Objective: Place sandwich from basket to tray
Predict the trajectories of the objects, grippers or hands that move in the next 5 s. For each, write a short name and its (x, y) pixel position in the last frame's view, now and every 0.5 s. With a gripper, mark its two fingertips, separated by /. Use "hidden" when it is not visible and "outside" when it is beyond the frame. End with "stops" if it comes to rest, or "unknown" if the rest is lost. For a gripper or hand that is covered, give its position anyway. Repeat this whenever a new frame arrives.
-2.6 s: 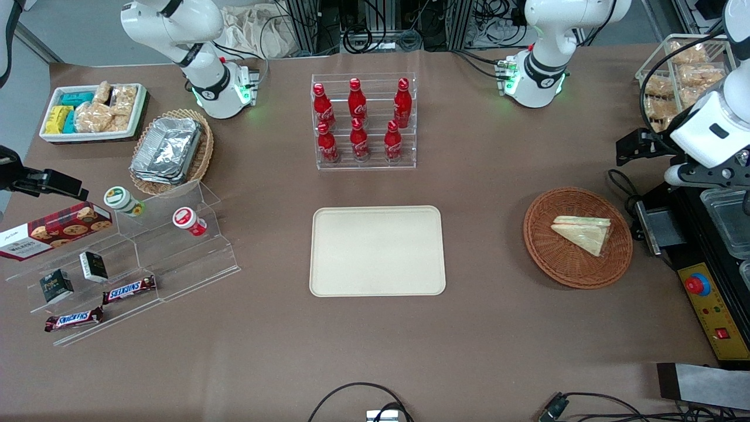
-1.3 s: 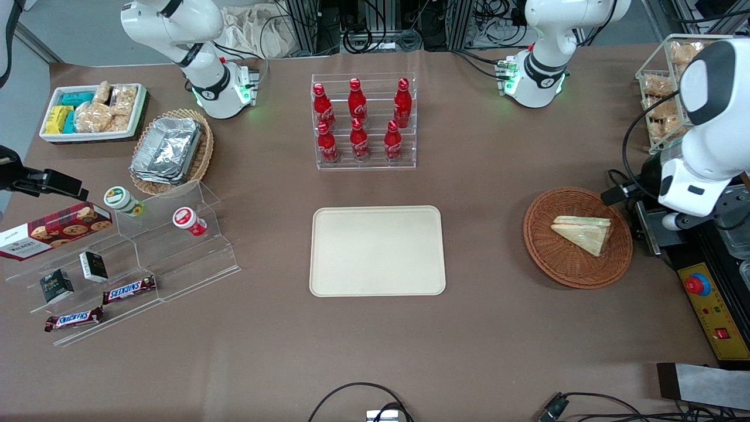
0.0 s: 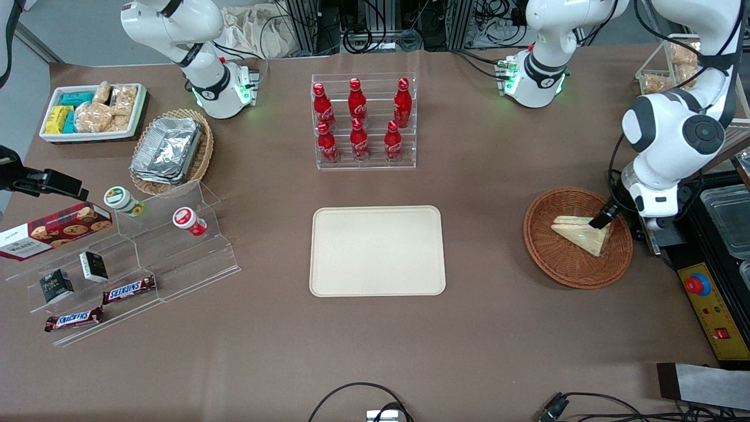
wrapped triangular sandwich: (585, 233) (585, 233) (585, 233) (585, 233) (585, 235) (576, 229) (555, 221) (512, 219) (472, 219) (446, 227) (419, 234)
gripper: (593, 225)/(610, 202) (591, 233)/(608, 210) (589, 238)/(605, 216) (588, 238)/(600, 222) (592, 237)/(597, 229) (595, 231)/(599, 227) (558, 224)/(565, 221) (508, 215)/(515, 214) (471, 210)/(479, 210) (436, 222)/(443, 222) (421, 231)/(429, 231)

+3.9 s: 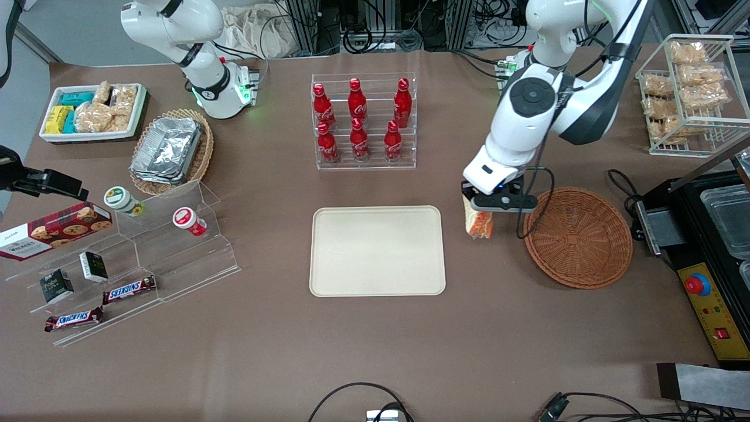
wrapped triangular sandwich: (478, 217) (452, 225) (425, 233) (413, 236) stops
gripper: (479, 209)/(486, 210) (440, 219)/(447, 220) (426, 229)/(434, 230) (412, 236)/(419, 237) (410, 237)/(418, 238) (407, 240)/(426, 243) (406, 250)/(439, 252) (431, 258)/(468, 253) (494, 256)/(532, 243) (542, 251)/(584, 237) (596, 244)/(640, 234)

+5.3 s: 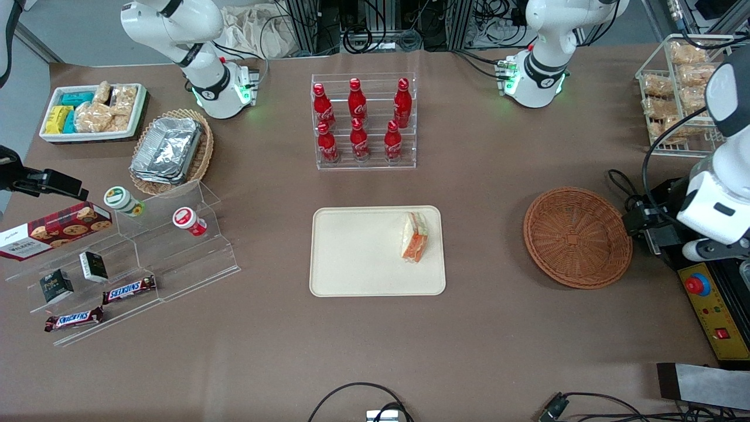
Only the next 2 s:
gripper: (628, 233)/(676, 226) (663, 211)/(716, 207) (670, 175)/(726, 170) (665, 161)/(720, 157) (656, 161)/(708, 158)

